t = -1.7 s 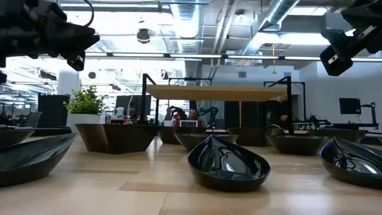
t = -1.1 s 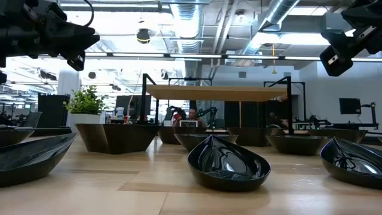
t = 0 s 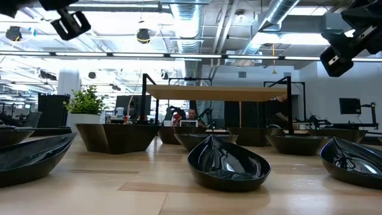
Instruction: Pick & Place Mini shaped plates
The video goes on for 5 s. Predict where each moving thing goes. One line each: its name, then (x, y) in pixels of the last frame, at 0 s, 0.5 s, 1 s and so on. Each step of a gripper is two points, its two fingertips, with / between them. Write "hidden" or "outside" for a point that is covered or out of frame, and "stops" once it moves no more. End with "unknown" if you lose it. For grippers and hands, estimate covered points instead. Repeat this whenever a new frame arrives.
robot's left gripper: outside outside outside (102, 26)/(116, 13) (63, 77)/(78, 69) (50, 108)/(66, 102) (43, 127)/(58, 122) (40, 138)/(54, 134) (55, 145)/(68, 142) (34, 145)/(48, 140) (42, 143)/(56, 138)
robot's right gripper: (340, 19)/(322, 38) (340, 19)/(322, 37) (340, 19)/(322, 38) (341, 32)/(323, 49) (341, 34)/(323, 51) stops

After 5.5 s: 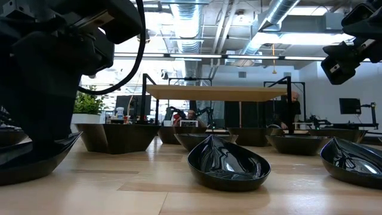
black teardrop-shaped mini plate: (27, 159) (27, 159) (28, 159) (33, 159) (21, 109) hidden (197, 5) (184, 19) (188, 24) (182, 50) (173, 76)
robot's left gripper: (40, 143)/(54, 138) (36, 148)/(51, 143) (37, 147)/(44, 144) (41, 143)/(42, 143) outside outside (191, 12)/(191, 12) (175, 24)/(175, 24) (183, 25)/(183, 25) (174, 58)/(174, 58) (168, 77)/(168, 77)

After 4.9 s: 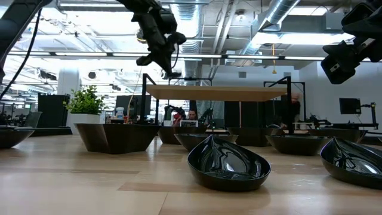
black teardrop-shaped mini plate: (174, 75) (171, 80) (169, 84) hidden hidden hidden hidden hidden hidden hidden hidden
robot's left gripper: (169, 75)/(169, 75) (164, 80)/(164, 80) (165, 83)/(165, 83) (164, 86)/(164, 86) (166, 87)/(166, 87) (164, 87)/(168, 86) (159, 52)/(164, 48) outside outside outside (107, 17)/(108, 3)
robot's right gripper: (341, 34)/(323, 51) (341, 37)/(324, 54) (341, 37)/(324, 54) (341, 37)/(324, 54) (341, 37)/(324, 54) (341, 37)/(324, 54) (341, 37)/(324, 54) (341, 37)/(324, 54) (340, 17)/(322, 36) (339, 14)/(322, 35) outside/(326, 14)

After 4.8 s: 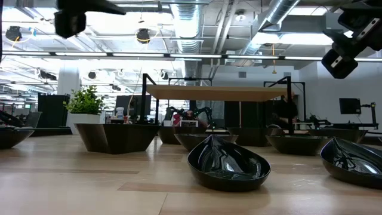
robot's left gripper: (122, 14)/(124, 0) (96, 22)/(96, 9) (84, 22)/(82, 8) (66, 4)/outside outside outside stops
robot's right gripper: (339, 12)/(323, 33) outside outside outside outside/(237, 15) (219, 70)/(225, 89) (226, 101)/(234, 113) (244, 98)/(250, 112) (237, 87)/(254, 118) (226, 95)/(242, 120) (221, 119)/(238, 141)

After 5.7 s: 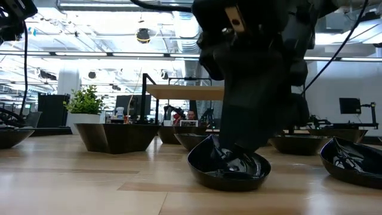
black teardrop-shaped mini plate: (229, 164) (248, 163) (244, 134) (204, 62) hidden hidden hidden (173, 16) (183, 18) (184, 13) (177, 16)
robot's left gripper: outside outside outside outside outside outside outside outside outside (159, 0)/outside (155, 8)/(160, 6)
robot's right gripper: (226, 141)/(238, 154) (229, 144)/(235, 151) (231, 147)/(231, 147) (202, 116)/(202, 116) outside outside outside (175, 14)/(175, 14) (186, 17)/(186, 17) (179, 5)/(179, 5) (177, 4)/(177, 4)

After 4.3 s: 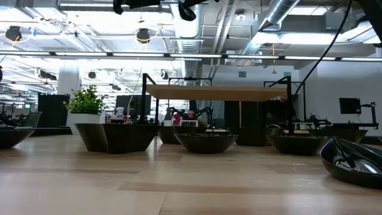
black teardrop-shaped mini plate: (186, 11) (180, 16) (172, 15) (169, 15) (170, 16) (173, 15) (172, 12) (169, 10) (166, 7) (165, 7) (164, 18)
robot's left gripper: (160, 2)/outside (157, 4)/(161, 1) (157, 5)/(161, 3) (156, 6)/(160, 4) (158, 7)/(162, 5) (155, 7)/(159, 5) (161, 7)/(164, 4) (160, 6)/(163, 3) (161, 2)/outside (162, 1)/(162, 1) (159, 14)/(159, 14)
robot's right gripper: (185, 5)/(185, 5) (180, 9)/(180, 9) (172, 2)/(172, 2) (169, 8)/(169, 8) (168, 6)/(168, 6) (174, 7)/(174, 7) (170, 3)/(170, 3) outside outside outside outside

